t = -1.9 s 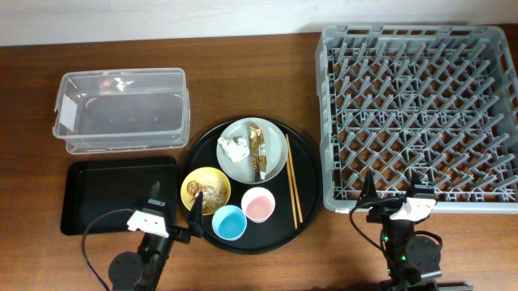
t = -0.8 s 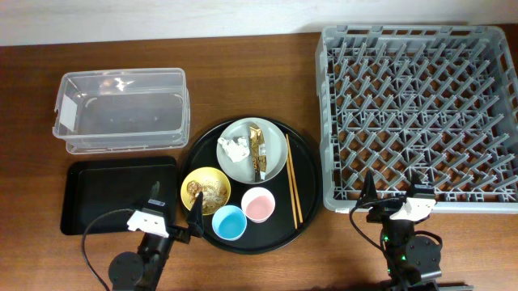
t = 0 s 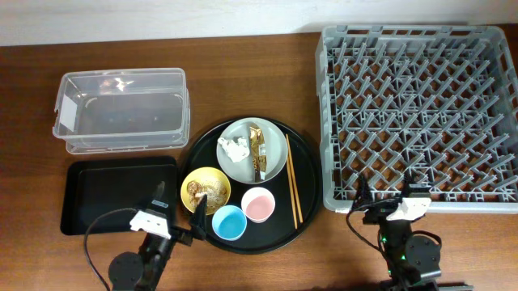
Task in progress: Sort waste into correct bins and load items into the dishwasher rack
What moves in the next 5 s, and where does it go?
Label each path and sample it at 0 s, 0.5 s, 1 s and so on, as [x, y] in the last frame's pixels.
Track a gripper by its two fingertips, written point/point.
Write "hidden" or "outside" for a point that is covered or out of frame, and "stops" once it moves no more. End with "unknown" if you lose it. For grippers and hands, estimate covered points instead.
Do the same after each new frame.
blue cup: [229, 222] [229, 222] [229, 222] [228, 210] [259, 195] [279, 192] [340, 182] [362, 176] [356, 173] [345, 171] [356, 177]
robot's left gripper: [163, 183]/[203, 194] [171, 181]/[211, 203] [194, 199]/[224, 199] [212, 222]/[212, 222] [256, 176]/[256, 176] [269, 187]/[269, 187] [253, 175]/[272, 184] [244, 181]/[268, 187] stops
robot's right gripper: [363, 173]/[405, 174] [352, 195]/[393, 176] [333, 185]/[370, 174] [333, 187]/[369, 176] [309, 202]/[327, 174] [276, 210]/[279, 184] [335, 199]/[352, 185] [358, 176]/[379, 181] [353, 157]/[373, 160] [339, 153]/[348, 153] [336, 177]/[336, 177]

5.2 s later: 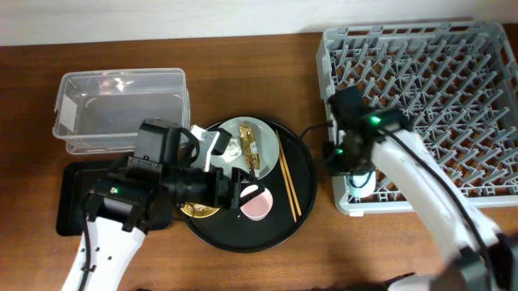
pink cup: [256, 203] [256, 196] [256, 173] [260, 179] [317, 154] [434, 167] [436, 178] [443, 180] stops
yellow bowl: [201, 194] [201, 194] [201, 194] [201, 194] [201, 194] [201, 194] [201, 194] [201, 194] [194, 191] [164, 176] [152, 174]
food scraps: [202, 198] [202, 198] [202, 198] [202, 198] [202, 198] [202, 198] [202, 198] [202, 198] [194, 196] [153, 192] [144, 195]
robot's left gripper: [235, 184]/[264, 188] [242, 192]/[242, 192] [245, 168]/[245, 168] [252, 171]/[252, 171] [240, 169]/[255, 171] [229, 174]/[251, 173] [229, 175]/[251, 174] [204, 190]/[227, 189] [224, 196]/[224, 196] [169, 165]/[169, 165] [154, 152]/[154, 152]
robot's right gripper: [326, 168]/[342, 168] [337, 186]/[369, 178] [285, 188]/[304, 163] [266, 200]/[276, 174] [322, 174]/[334, 166] [425, 169]/[444, 181] [423, 173]/[449, 196] [356, 186]/[384, 180] [354, 190]/[382, 185] stops

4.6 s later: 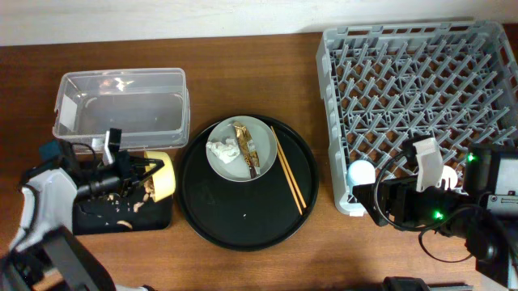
yellow bowl: [159, 175] [149, 174] [156, 178] [207, 199] [232, 211] [233, 206] stops
crumpled white napkin: [223, 150] [223, 150] [223, 150] [223, 150] [223, 150] hidden [166, 124] [161, 124] hidden hidden [159, 124]
gold wrapper: [246, 149] [246, 149] [246, 149] [246, 149] [246, 149] [246, 149] [246, 149] [243, 149] hidden hidden [129, 107]
robot's left gripper: [164, 163]/[164, 163] [153, 152]/[153, 152] [139, 167]/[139, 167] [234, 199]/[234, 199] [234, 196]/[258, 198] [225, 158]/[225, 158] [156, 110]/[184, 102] [252, 160]/[253, 160] [130, 104]/[164, 90] [138, 152]/[195, 163] [132, 179]/[182, 186]
robot's right gripper: [354, 191]/[381, 185] [354, 191]/[382, 185] [354, 191]/[381, 186] [354, 192]/[381, 186] [354, 192]/[381, 186] [353, 190]/[381, 185] [353, 191]/[381, 186] [354, 193]/[382, 188] [353, 195]/[381, 191] [351, 187]/[388, 183] [338, 169]/[370, 179]

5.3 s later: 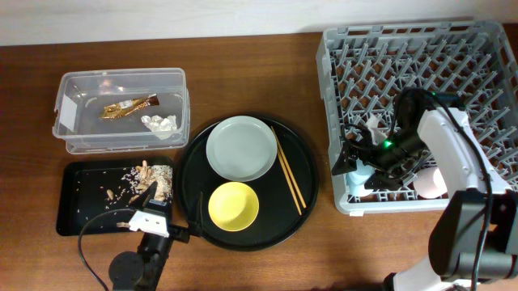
blue cup: [361, 179] [365, 180] [370, 181] [373, 182] [373, 182] [373, 182] [373, 182] hidden hidden [372, 185] [372, 185]
pink cup: [435, 182] [440, 181] [444, 181] stops
yellow bowl: [233, 206] [233, 206] [233, 206] [233, 206] [240, 206] hidden [405, 126] [386, 148] stops
grey plate: [241, 149] [241, 149] [241, 149] [241, 149] [241, 149] [240, 149] [240, 149] [236, 156] [296, 139] [461, 65] [423, 90]
robot's right gripper: [333, 173]/[363, 186] [330, 163]/[358, 175] [310, 164]/[310, 164] [288, 170]/[313, 165] [263, 206]/[263, 206] [452, 116]/[452, 116] [406, 131]/[420, 131] [257, 164]/[277, 161] [271, 178]/[272, 178] [483, 94]/[483, 94] [349, 94]/[374, 87]

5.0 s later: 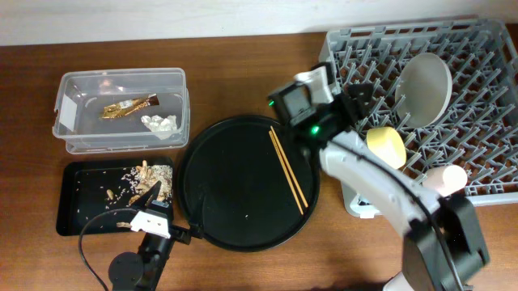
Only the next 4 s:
wooden chopstick: [286, 173] [280, 175] hidden hidden hidden [355, 144] stops
wooden chopstick: [288, 167] [288, 167] [290, 168] [304, 144] [326, 115] [346, 135] [355, 142] stops
robot's right gripper: [349, 94]/[374, 87] [281, 193]/[291, 189] [362, 114]/[366, 114] [294, 183]/[301, 181] [364, 111]/[365, 111] [356, 170]/[405, 155] [363, 181]/[404, 182] [359, 174]/[399, 174] [359, 174]/[399, 174]

